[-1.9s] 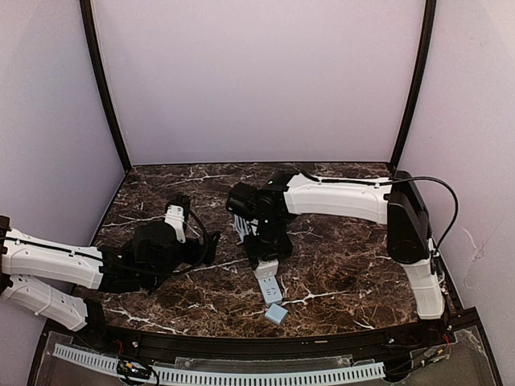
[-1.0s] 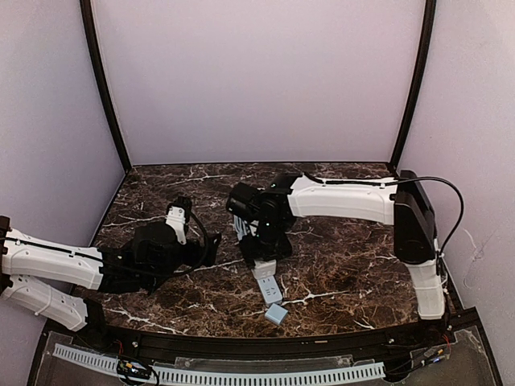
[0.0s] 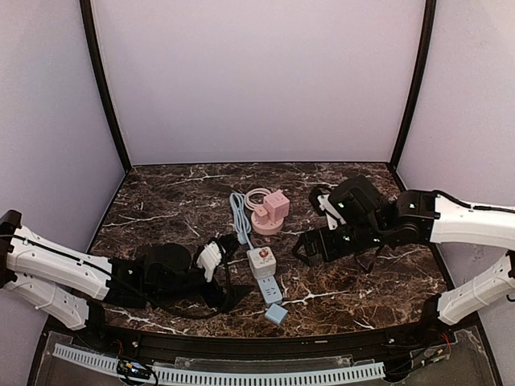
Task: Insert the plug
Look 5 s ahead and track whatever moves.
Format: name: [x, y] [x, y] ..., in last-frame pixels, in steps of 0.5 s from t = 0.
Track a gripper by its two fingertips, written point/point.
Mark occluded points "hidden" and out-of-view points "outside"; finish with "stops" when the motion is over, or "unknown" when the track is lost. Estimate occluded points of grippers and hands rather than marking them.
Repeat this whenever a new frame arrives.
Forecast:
small blue plug: [276, 314] [276, 314] [278, 314] [279, 314] [283, 313] [286, 313] hidden [297, 317] [299, 315] [301, 311] [302, 302]
robot's left gripper: [231, 258]/[253, 287] [250, 306]/[262, 340] [262, 318]/[270, 345] [270, 313]/[278, 336] [271, 306]/[280, 329] [276, 312]/[282, 332] [290, 322]/[297, 340] [281, 312]/[291, 333] [284, 309]/[294, 327] [292, 310]/[298, 323] [283, 302]/[287, 317]
robot's right gripper: [293, 252]/[324, 243] [297, 258]/[326, 248] [308, 262]/[332, 252] [308, 265]/[332, 255] [310, 267]/[333, 256] [310, 268]/[334, 257] [312, 268]/[335, 256] [312, 268]/[335, 256] [313, 267]/[336, 256] [320, 266]/[347, 258] [318, 275]/[337, 273]

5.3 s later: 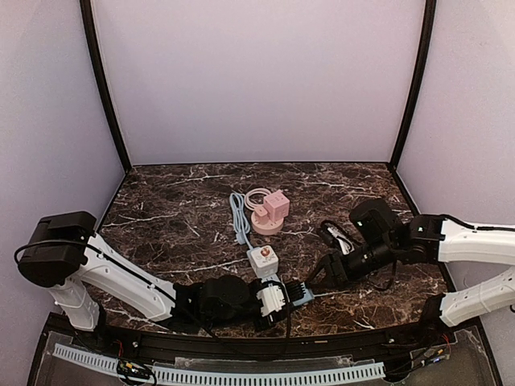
small blue plug: [303, 297] [305, 288] [299, 277] [288, 277] hidden hidden hidden hidden hidden hidden hidden
robot's left gripper: [294, 290]/[299, 306] [296, 283]/[302, 299] [289, 267]/[304, 304] [243, 226]/[272, 258] [177, 215]/[212, 220] [168, 216]/[202, 217] stops
robot's right gripper: [307, 285]/[321, 285] [296, 291]/[304, 291] [291, 281]/[297, 281] [283, 278]/[291, 277] [271, 284]/[280, 282] [270, 287]/[278, 285] [270, 287]/[279, 284] [270, 288]/[278, 285] stops

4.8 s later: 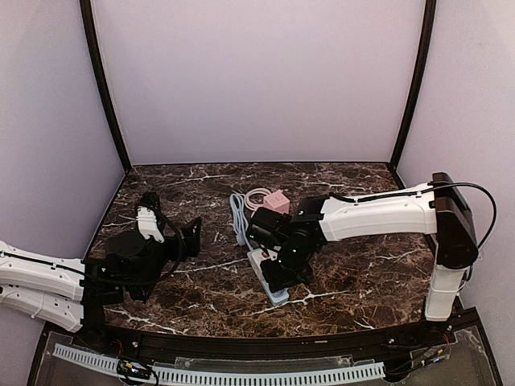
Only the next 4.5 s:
robot's left gripper: [166, 218]/[200, 219] [166, 218]/[199, 220] [165, 217]/[199, 219] [165, 217]/[199, 219] [165, 217]/[199, 219] [161, 216]/[196, 219] [136, 202]/[173, 201] [92, 207]/[124, 201] [102, 215]/[132, 213] [104, 210]/[133, 208]
robot's right gripper: [273, 290]/[282, 288] [272, 290]/[281, 287] [271, 292]/[280, 289] [271, 291]/[280, 288] [260, 284]/[286, 274] [281, 248]/[316, 238] [333, 201]/[367, 203] [359, 193]/[391, 195] [376, 209]/[406, 208] [382, 198]/[410, 198]

